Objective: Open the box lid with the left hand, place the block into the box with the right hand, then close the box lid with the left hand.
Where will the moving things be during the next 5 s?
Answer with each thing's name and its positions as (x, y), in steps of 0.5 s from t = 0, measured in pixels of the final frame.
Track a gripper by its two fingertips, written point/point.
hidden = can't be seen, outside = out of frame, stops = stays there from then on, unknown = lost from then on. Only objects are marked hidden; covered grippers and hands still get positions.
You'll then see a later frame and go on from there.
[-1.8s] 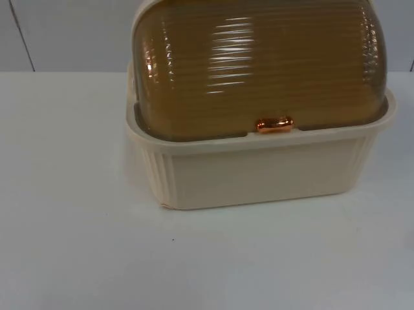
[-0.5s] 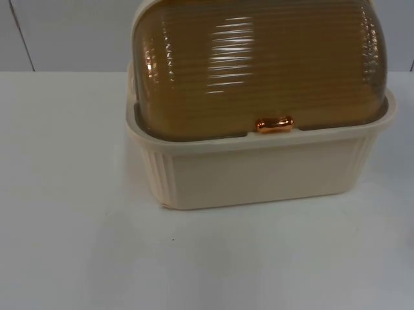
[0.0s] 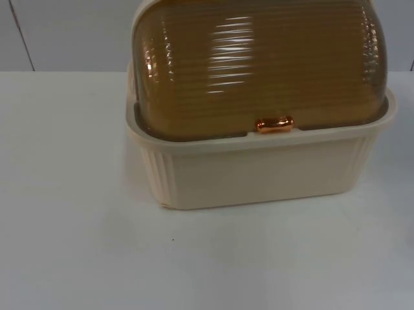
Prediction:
left gripper: outside outside (249, 29)/(197, 0) (280, 89)/(242, 21) (312, 149)/(286, 42) (304, 136)/(279, 29) (288, 128)/(257, 32) (274, 133)/(250, 64) (276, 138)/(263, 95) (281, 137)/(272, 106) (283, 134)/(277, 111)

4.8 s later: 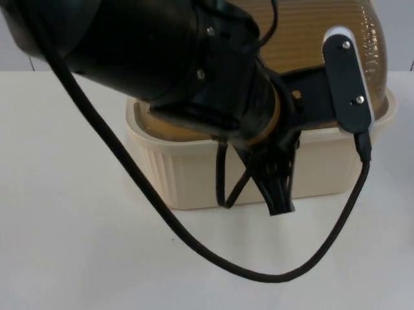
translucent amber box lid: (260, 66) (260, 65) (260, 64) (259, 58) (259, 55) (258, 51) (257, 47) (258, 48) (259, 57) stops
cream plastic box: (259, 116) (259, 116) (259, 115) (258, 110) (258, 107) (257, 102) (257, 101) (257, 103) (257, 108) stops
left gripper: (283, 136)/(277, 111) (283, 132)/(277, 112) (282, 129)/(278, 113) (280, 119)/(276, 105) (277, 114)/(274, 101) (263, 106)/(260, 94) (258, 99)/(255, 88) (271, 81)/(265, 62) (304, 87)/(293, 55) (318, 110)/(305, 75) (314, 100)/(300, 68)

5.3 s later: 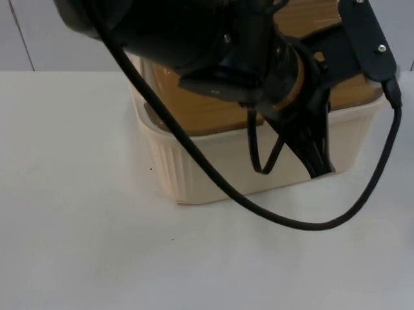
translucent amber box lid: (259, 57) (259, 57) (259, 57) (258, 52) (258, 46) (258, 39) (255, 29) (251, 18) (251, 14) stops
left gripper: (312, 107)/(298, 76) (311, 110)/(300, 85) (311, 114)/(302, 94) (303, 110)/(296, 92) (294, 104)/(288, 87) (285, 98)/(280, 82) (260, 63)/(255, 52) (231, 20)/(227, 15) (233, 0)/(223, 0) outside outside

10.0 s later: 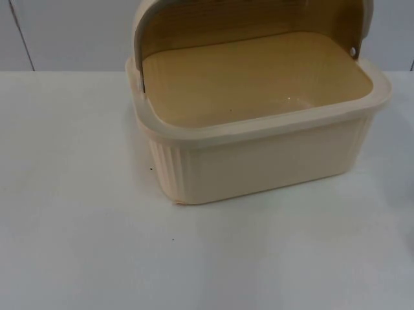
red block: hidden hidden hidden hidden (336, 10) (304, 55) (282, 93) (271, 113) (264, 120) stops
right gripper: outside outside outside outside (328, 0)/(332, 8) (295, 49)/(301, 54) (273, 88)/(278, 88) (265, 86)/(257, 89) (276, 44)/(264, 54) outside outside

